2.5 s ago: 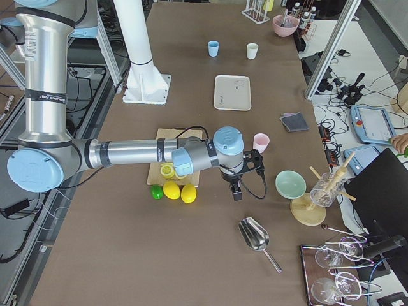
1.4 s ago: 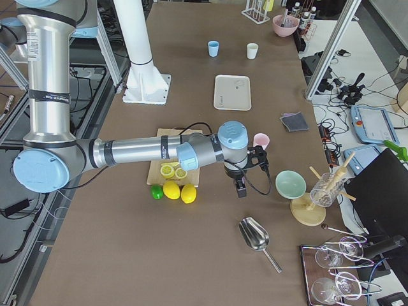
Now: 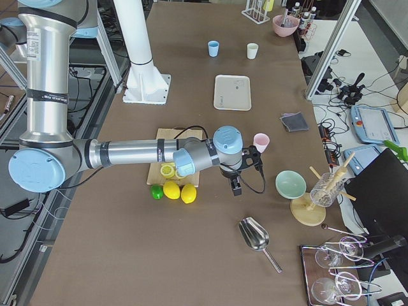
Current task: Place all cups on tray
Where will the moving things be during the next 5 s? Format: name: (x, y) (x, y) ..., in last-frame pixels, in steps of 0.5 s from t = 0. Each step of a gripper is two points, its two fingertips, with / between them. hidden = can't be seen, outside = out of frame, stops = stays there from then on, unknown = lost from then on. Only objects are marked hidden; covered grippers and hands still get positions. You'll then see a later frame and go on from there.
green cup: hidden (221, 146) (221, 146) (221, 146) (221, 145) (222, 128) (224, 110) (226, 93) (225, 91) (226, 92) (227, 96)
robot's left gripper: outside outside outside (226, 3)/(224, 7) (225, 7)/(224, 10) (221, 19)/(220, 23) (215, 34)/(214, 38) (216, 42)/(215, 46) (218, 47)/(218, 47) (226, 57)/(226, 58) (230, 68)/(230, 68)
robot's right gripper: (229, 170)/(235, 190) (227, 146)/(230, 164) (226, 142)/(228, 158) (225, 144)/(227, 157) (224, 145)/(225, 155) (226, 138)/(226, 139) (230, 112)/(230, 112) (227, 95)/(227, 96) (223, 91)/(223, 91) (226, 93)/(226, 93) (228, 92)/(227, 96)

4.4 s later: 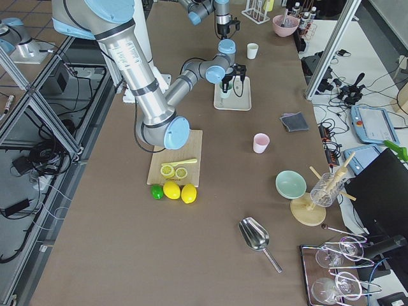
pink cup: (261, 143) (261, 143) (261, 143) (261, 143) (261, 143) (261, 143) (260, 140) (258, 116) (254, 101) (248, 98) (242, 95)
cream cup: (252, 51) (252, 51) (252, 51) (252, 51) (252, 51) (252, 51) (252, 51) (252, 51) (253, 53) (253, 57) (253, 61)
robot's left gripper: (224, 54)/(224, 54) (230, 66)/(230, 66) (229, 71)/(229, 71) (230, 70)/(230, 73) (240, 50)/(241, 56) (247, 35)/(247, 41) (252, 30)/(252, 38) (257, 32)/(257, 40) (254, 38)/(254, 45) (252, 45)/(251, 48) (252, 56)/(252, 56)
robot's right gripper: (225, 92)/(225, 92) (227, 93)/(227, 96) (234, 87)/(233, 98) (248, 104)/(249, 119) (259, 129)/(260, 143) (260, 142)/(261, 156) (257, 145)/(257, 152) (258, 121)/(258, 121) (252, 98)/(252, 98) (244, 94)/(244, 94) (240, 94)/(240, 96)

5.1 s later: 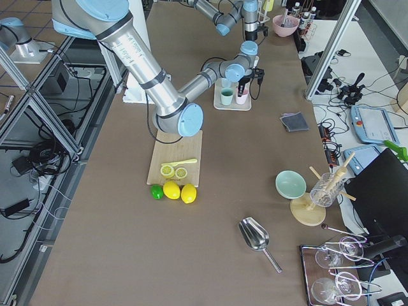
cream cup: (253, 61) hidden hidden hidden (237, 81) stops
robot's left gripper: (251, 58)/(251, 58) (243, 70)/(243, 71) (238, 72)/(238, 75) (245, 41)/(245, 47) (238, 17)/(236, 22) (228, 6)/(225, 11) (224, 3)/(223, 8) stops
robot's right gripper: (240, 93)/(239, 96) (245, 86)/(242, 98) (249, 89)/(246, 102) (255, 96)/(253, 110) (249, 126)/(250, 142) (237, 156)/(240, 174) (232, 170)/(235, 188) (227, 178)/(230, 197) (226, 179)/(228, 199) (225, 179)/(228, 199) (223, 181)/(226, 201)

